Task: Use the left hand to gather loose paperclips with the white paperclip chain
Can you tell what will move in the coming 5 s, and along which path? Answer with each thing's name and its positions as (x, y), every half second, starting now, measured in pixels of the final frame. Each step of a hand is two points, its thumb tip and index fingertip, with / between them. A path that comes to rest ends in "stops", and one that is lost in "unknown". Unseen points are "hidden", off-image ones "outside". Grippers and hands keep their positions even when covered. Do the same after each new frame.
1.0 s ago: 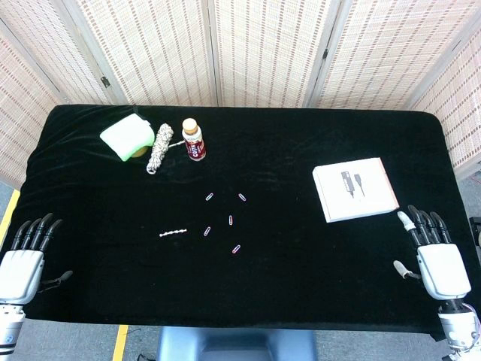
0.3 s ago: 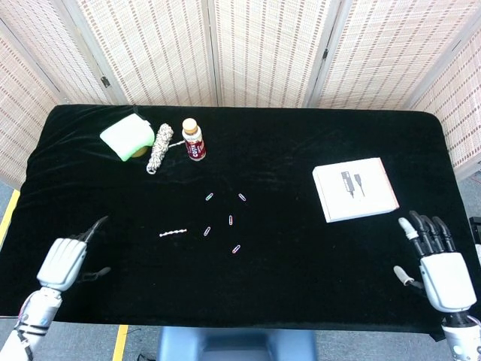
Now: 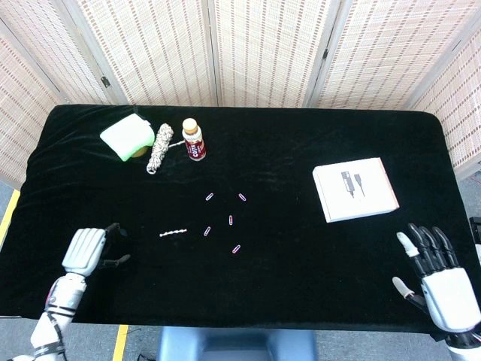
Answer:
white paperclip chain: (173, 232) (173, 232) (173, 232) (173, 232) (173, 232) (175, 231) (196, 227) (222, 230) (224, 227) (217, 225) (222, 231)
left robot hand: (129, 256)/(125, 235) (183, 243)/(179, 228) (185, 235)/(184, 225) (181, 235)/(179, 226) (182, 234)/(178, 228) (184, 231)/(180, 226) (204, 227)/(200, 222) (231, 230)/(228, 224) (232, 227)/(229, 222) (227, 225)/(224, 219) (231, 231)/(228, 225)
right robot hand: (394, 278)/(398, 233) (414, 284)/(433, 239) (425, 283)/(449, 236) (424, 283)/(447, 236) (422, 283)/(444, 235) (424, 283)/(448, 235) (436, 286)/(462, 237) (452, 293)/(473, 243) stops

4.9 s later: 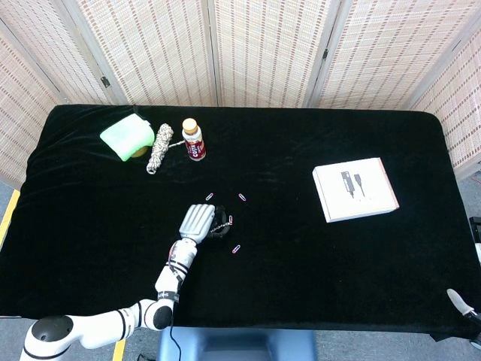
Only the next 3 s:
white paperclip chain: (218, 228) (237, 245) (246, 246) (234, 236) (195, 226) (174, 219) (177, 217)
small paperclip: (236, 249) (236, 249) hidden hidden hidden hidden (169, 218)
left robot hand: (228, 228)/(225, 222) (246, 245)/(242, 239) (255, 246)/(252, 240) (243, 236)/(240, 230) (204, 226)/(201, 220) (176, 225)/(172, 202) (168, 233)/(165, 184)
right robot hand: (448, 290)/(476, 244) (453, 300)/(476, 244) (467, 309)/(476, 243) (464, 304)/(476, 243) (448, 295)/(472, 241) (437, 288)/(469, 241) (435, 288)/(466, 241)

